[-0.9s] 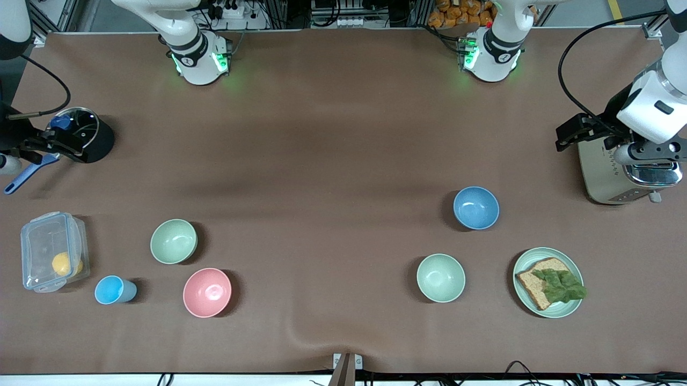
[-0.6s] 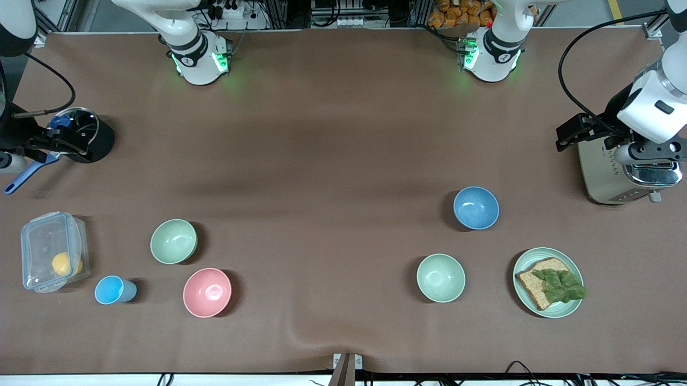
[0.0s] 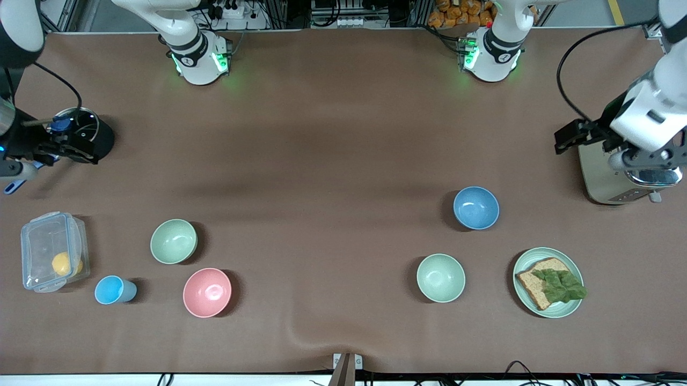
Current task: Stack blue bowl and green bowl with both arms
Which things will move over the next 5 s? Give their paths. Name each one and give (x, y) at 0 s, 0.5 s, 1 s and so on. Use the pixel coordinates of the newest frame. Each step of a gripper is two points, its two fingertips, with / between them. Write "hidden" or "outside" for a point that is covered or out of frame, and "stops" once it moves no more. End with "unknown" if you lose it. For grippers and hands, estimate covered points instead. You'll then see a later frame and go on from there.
green bowl: (174, 241) (174, 241) (174, 241) (176, 241) (182, 240) (195, 236) (260, 218) (323, 206) (330, 208) stops
blue bowl: (476, 208) (476, 208) (476, 208) (476, 208) (476, 208) (474, 208) (458, 209) (445, 209) (445, 211) (440, 210) (406, 208)
robot's left gripper: (557, 152)/(601, 149) (511, 198)/(546, 197) (491, 206)/(521, 205) (487, 208)/(515, 206) (490, 207)/(503, 206) (494, 207)/(495, 207) (478, 207)/(479, 207) (466, 207)/(468, 207) (467, 209)/(468, 208) (464, 211)/(465, 211) (434, 205)/(436, 205)
robot's right gripper: (56, 163)/(96, 161) (99, 208)/(133, 206) (132, 237)/(161, 237) (142, 246)/(164, 246) (158, 246)/(160, 246) (171, 238)/(173, 237) (240, 220)/(242, 220) (305, 208)/(306, 208) (311, 209)/(317, 209) (293, 207)/(315, 220) (289, 206)/(303, 229)

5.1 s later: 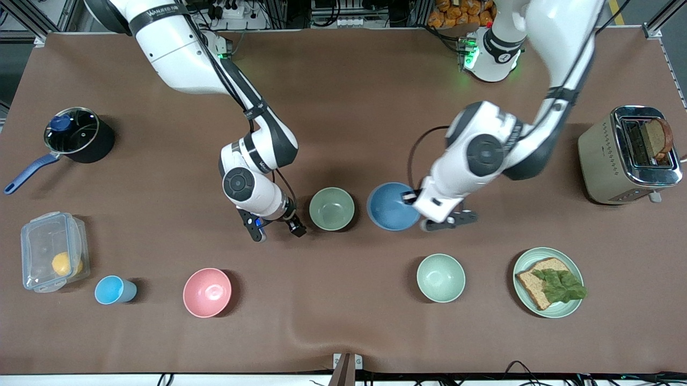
blue bowl: (393, 207) (347, 207) (329, 207) stops
robot's left gripper: (417, 203)/(419, 203) (359, 200)/(361, 199) (346, 198)/(347, 198) (346, 197)/(347, 197) (346, 198)/(349, 197) (338, 208)/(360, 198) (416, 210)/(449, 194) (508, 192)/(548, 181) (560, 158)/(604, 153) (565, 140)/(610, 135) (566, 130)/(611, 125)
robot's right gripper: (289, 206)/(303, 229) (290, 208)/(302, 231) (289, 209)/(301, 233) (289, 209)/(301, 233) (292, 207)/(304, 231) (293, 206)/(304, 231) (303, 204)/(313, 229) (299, 210)/(310, 234) (218, 222)/(238, 241) (113, 186)/(145, 193) (62, 161)/(103, 161)

